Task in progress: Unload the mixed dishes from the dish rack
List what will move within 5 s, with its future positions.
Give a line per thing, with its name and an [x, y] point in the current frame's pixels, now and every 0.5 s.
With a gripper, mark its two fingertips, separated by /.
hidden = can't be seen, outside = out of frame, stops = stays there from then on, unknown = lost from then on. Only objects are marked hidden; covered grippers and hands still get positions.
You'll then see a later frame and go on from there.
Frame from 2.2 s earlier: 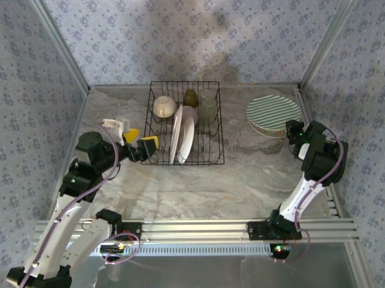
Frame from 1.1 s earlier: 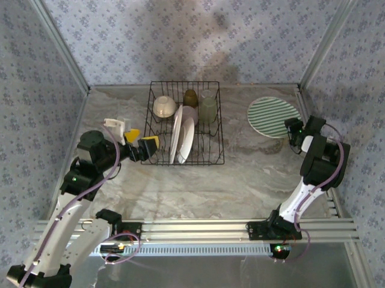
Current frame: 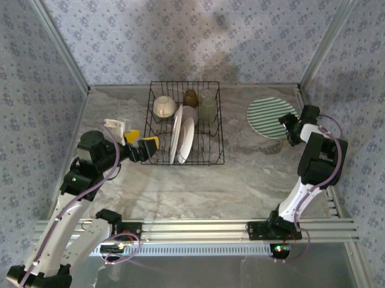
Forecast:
pink, blue and red plate: [176, 134] [176, 134] [176, 134] [176, 134] [176, 134] [176, 134] [176, 134] [174, 134] [173, 131] [175, 123] [177, 116]
robot's left gripper: [140, 133]/[157, 139] [142, 134]/[160, 137] [156, 138]/[174, 142] [170, 138]/[186, 143] [173, 133]/[183, 136] [177, 130]/[184, 131] [175, 127]/[177, 128] [173, 127]/[173, 127] [170, 124]/[170, 124] [156, 120]/[156, 120] [146, 110]/[147, 110]
robot's right gripper: [282, 122]/[289, 137] [282, 117]/[291, 134] [252, 106]/[268, 116] [235, 130]/[249, 129] [233, 142]/[244, 139] [233, 142]/[244, 139] [232, 142]/[243, 139] [231, 140]/[243, 139] [232, 136]/[244, 136] [232, 134]/[245, 135] [232, 132]/[245, 133]

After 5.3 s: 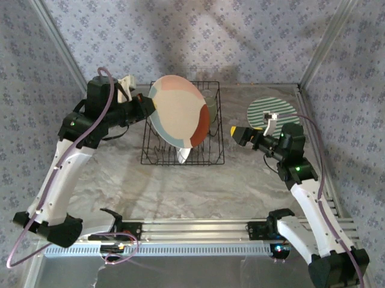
pink, blue and red plate: [179, 112] [193, 110] [197, 109] [202, 108] [202, 107] [206, 109] [240, 103] [266, 104] [275, 112] stops
robot's left gripper: [154, 105]/[155, 105] [166, 100]/[166, 100] [170, 103]/[170, 103] [171, 102]/[171, 102] [170, 103]/[170, 103] [165, 112]/[173, 102] [160, 117]/[168, 112] [156, 134]/[165, 134] [154, 138]/[164, 142] stops
robot's right gripper: [232, 128]/[245, 130] [237, 116]/[245, 120] [230, 113]/[235, 117] [227, 114]/[229, 116] [228, 115]/[228, 115] [231, 114]/[231, 114] [252, 108]/[253, 108] [284, 118]/[284, 118] [287, 123]/[287, 124] stops

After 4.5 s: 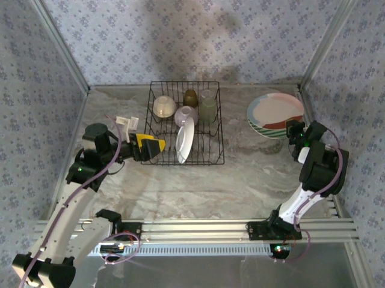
robot's left gripper: [154, 139]/[164, 142] [154, 138]/[164, 142] [153, 138]/[164, 142] [154, 139]/[164, 142] [154, 139]/[164, 142] [153, 138]/[164, 141] [150, 141]/[163, 142] [164, 143]/[182, 147] [187, 137]/[204, 145] [191, 130]/[201, 135] [188, 127]/[193, 129]
robot's right gripper: [287, 121]/[287, 122] [285, 122]/[285, 122] [286, 124]/[286, 124] [286, 120]/[286, 129] [283, 118]/[285, 132] [279, 118]/[287, 133] [276, 119]/[286, 135] [266, 108]/[281, 121] [257, 129]/[272, 135] [250, 135]/[262, 140] [248, 138]/[259, 141]

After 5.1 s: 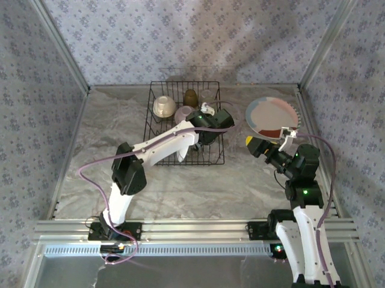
white plate with green motif: [185, 140] [185, 140] [184, 139] [183, 138] [183, 135] [184, 130] [182, 131] [182, 130] [185, 128] stops
robot's left gripper: [189, 127]/[192, 128] [188, 125]/[191, 126] [183, 125]/[184, 126] [185, 124]/[186, 125] [186, 121]/[186, 122] [184, 114]/[184, 114] [177, 115]/[178, 116] [166, 118]/[167, 118] [168, 122]/[168, 121] [169, 118]/[169, 117] [169, 118]/[169, 118]
robot's right gripper: [247, 138]/[259, 142] [246, 138]/[257, 141] [245, 138]/[256, 141] [244, 139]/[254, 142] [243, 139]/[254, 142] [243, 139]/[254, 142] [243, 139]/[253, 143] [240, 139]/[250, 143] [217, 139]/[228, 141] [205, 133]/[214, 134] [203, 128]/[207, 130]

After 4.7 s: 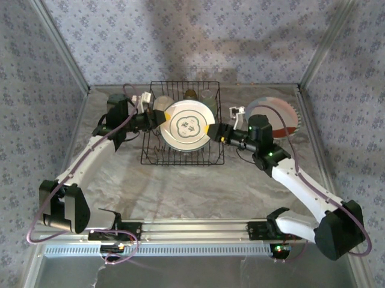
white plate with green motif: [188, 126] [186, 127] [187, 129] [191, 129] [225, 115] [261, 112] [270, 112] stops
robot's left gripper: [169, 118]/[169, 117] [168, 119]/[169, 119] [168, 121]/[169, 120] [163, 123]/[174, 117] [160, 123]/[171, 120] [148, 137]/[161, 142] [141, 138]/[157, 142] stops
robot's right gripper: [205, 128]/[211, 130] [203, 130]/[206, 131] [205, 132]/[206, 133] [208, 131]/[209, 132] [240, 122]/[241, 123] [274, 120]/[275, 121] [279, 127]/[280, 128] [281, 123]/[281, 124] stops

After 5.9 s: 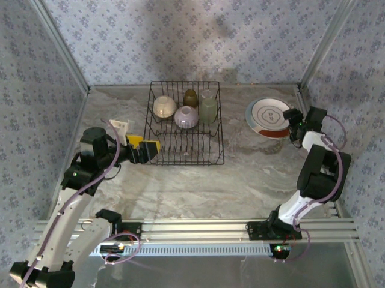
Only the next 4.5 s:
pale green tumbler: [208, 110] [208, 110] [208, 110] [208, 110] [208, 110] [208, 110] [208, 110] [210, 107] [214, 104] [231, 114]
robot's left gripper: [144, 139]/[159, 143] [144, 139]/[159, 143] [145, 140]/[160, 143] [146, 141]/[161, 144] [146, 141]/[161, 144] [147, 141]/[161, 143] [153, 141]/[166, 141] [154, 140]/[167, 138] [156, 141]/[170, 138] [168, 139]/[179, 137]
robot's right gripper: [285, 114]/[289, 128] [265, 106]/[278, 120] [224, 98]/[244, 101] [199, 108]/[218, 104] [199, 109]/[217, 105] [201, 109]/[218, 106] [202, 106]/[216, 104] [204, 105]/[216, 103] [213, 94]/[224, 94] [242, 109]/[250, 114]

